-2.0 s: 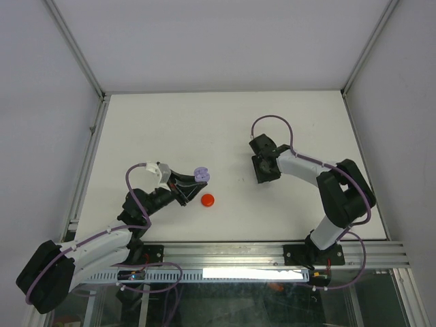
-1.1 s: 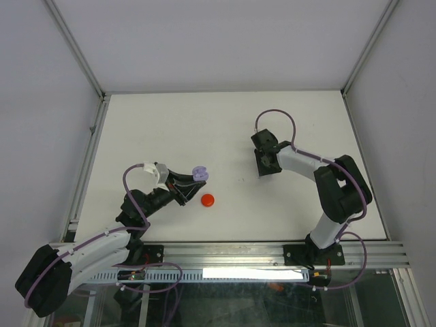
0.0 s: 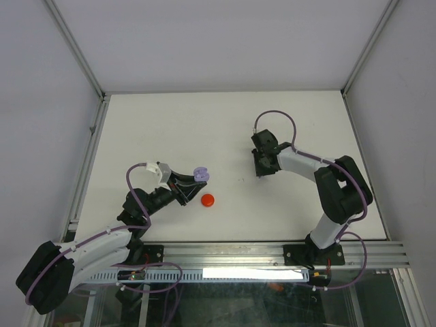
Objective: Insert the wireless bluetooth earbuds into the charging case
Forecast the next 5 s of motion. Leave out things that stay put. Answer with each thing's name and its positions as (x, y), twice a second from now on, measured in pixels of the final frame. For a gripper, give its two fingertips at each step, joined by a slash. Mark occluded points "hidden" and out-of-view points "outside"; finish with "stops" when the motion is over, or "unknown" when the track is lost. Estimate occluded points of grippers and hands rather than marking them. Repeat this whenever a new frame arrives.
purple earbud: (260, 177) (260, 177) hidden hidden hidden (208, 172) stops
robot's right gripper: (259, 174)/(263, 173) (260, 174)/(262, 174) (252, 160)/(254, 160) (234, 155)/(236, 154) (213, 169)/(215, 166) (208, 171)/(209, 169) (207, 172)/(208, 170) (206, 175)/(207, 171) (205, 180)/(208, 173) (207, 184)/(215, 168) (203, 178)/(216, 159)

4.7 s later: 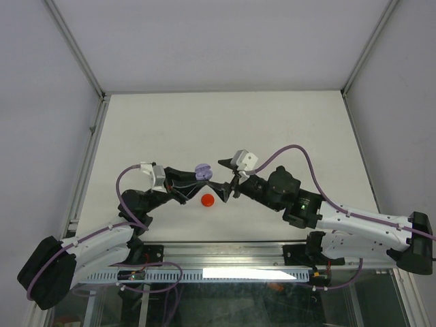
purple charging case: (203, 172) (203, 172) (202, 172) (203, 172) (208, 175) (212, 171) (214, 173) (212, 175) (208, 178) stops
robot's left gripper: (207, 174)/(208, 179) (207, 175)/(208, 179) (206, 174)/(208, 179) (206, 175)/(208, 179) (211, 178)/(212, 182) (216, 176)/(217, 180) (218, 176)/(219, 179) (217, 172)/(220, 172) (206, 185)/(212, 182) (196, 183)/(213, 176) (158, 159)/(180, 152)
robot's right gripper: (205, 180)/(217, 162) (204, 177)/(218, 158) (211, 175)/(226, 157) (215, 174)/(231, 155) (215, 170)/(226, 155) (208, 178)/(214, 167) (213, 173)/(217, 162) (236, 164)/(253, 155) (251, 164)/(271, 157) (265, 163)/(288, 157) (293, 157)/(321, 157)

